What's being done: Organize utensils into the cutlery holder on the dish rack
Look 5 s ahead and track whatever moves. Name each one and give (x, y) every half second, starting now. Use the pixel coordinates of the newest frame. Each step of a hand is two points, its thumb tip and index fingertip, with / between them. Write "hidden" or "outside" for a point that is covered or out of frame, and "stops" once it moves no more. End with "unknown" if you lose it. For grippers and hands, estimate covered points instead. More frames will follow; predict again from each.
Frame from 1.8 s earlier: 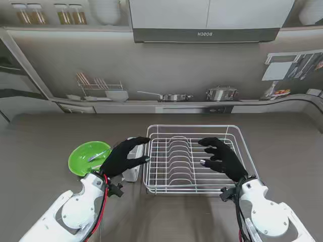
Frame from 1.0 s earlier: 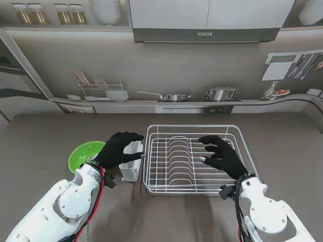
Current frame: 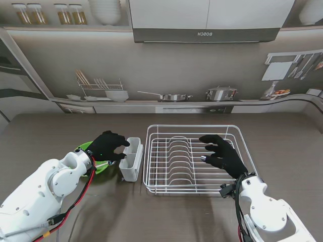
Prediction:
white plastic cutlery holder: (131, 159) (131, 159) (130, 159) (130, 157) (130, 158) (129, 158) (131, 154) (135, 149) (137, 150) (138, 150) (139, 153)
left black-gloved robot hand: (125, 156)/(129, 145) (130, 155)/(133, 146) (131, 156)/(135, 148) (130, 156)/(134, 148) (129, 156)/(134, 148) (129, 156)/(133, 148) (132, 152)/(135, 144) (137, 146)/(139, 139) (139, 147)/(141, 140) (141, 148)/(142, 140) (142, 150)/(144, 142)

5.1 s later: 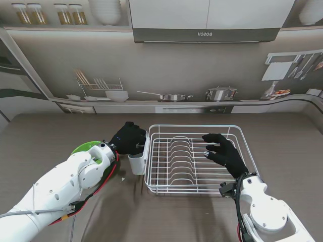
left black-gloved robot hand: (142, 150)/(144, 143) (141, 152)/(143, 145) (140, 153)/(141, 145) (139, 154)/(140, 143) (124, 151)/(124, 139) (115, 151)/(115, 138) (111, 150)/(112, 138) (113, 150)/(116, 137) (115, 150)/(119, 137) (116, 150)/(119, 140) (116, 149)/(118, 142)

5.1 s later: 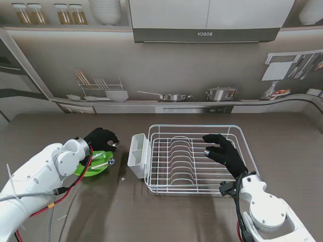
metal fork: (104, 152) (106, 152) (107, 152) (107, 151) (109, 149) (109, 145) (119, 136) (129, 128) (136, 126) (140, 133) (141, 140)
left black-gloved robot hand: (116, 149)/(118, 143) (115, 147)/(117, 144) (115, 147)/(117, 144) (115, 145)/(116, 141) (114, 141)/(114, 137) (114, 135)/(114, 131) (123, 125)/(123, 120) (131, 116)/(132, 112) (138, 113)/(139, 109) (141, 120)/(141, 116) (142, 129)/(142, 125)

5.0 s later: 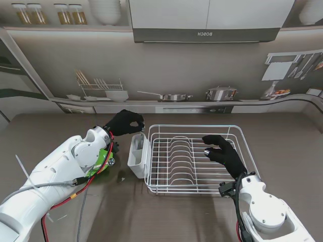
left black-gloved robot hand: (142, 129)/(142, 125) (142, 132)/(142, 125) (133, 133)/(134, 123) (121, 148)/(121, 137) (112, 158)/(115, 147) (112, 162)/(115, 151) (112, 163)/(116, 152) (113, 162)/(116, 153) (114, 162)/(116, 157) stops

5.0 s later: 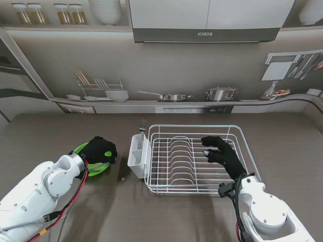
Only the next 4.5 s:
small metal spoon: (103, 164) (100, 162) (113, 152) (130, 144) (138, 142) (139, 149) (140, 156) stops
left black-gloved robot hand: (114, 160)/(116, 156) (111, 157)/(112, 152) (120, 143)/(120, 138) (134, 133)/(134, 128) (141, 131)/(142, 126) (142, 139)/(144, 134) (143, 148)/(144, 142) (138, 144)/(141, 135) (141, 145)/(143, 133) (144, 146)/(144, 134)

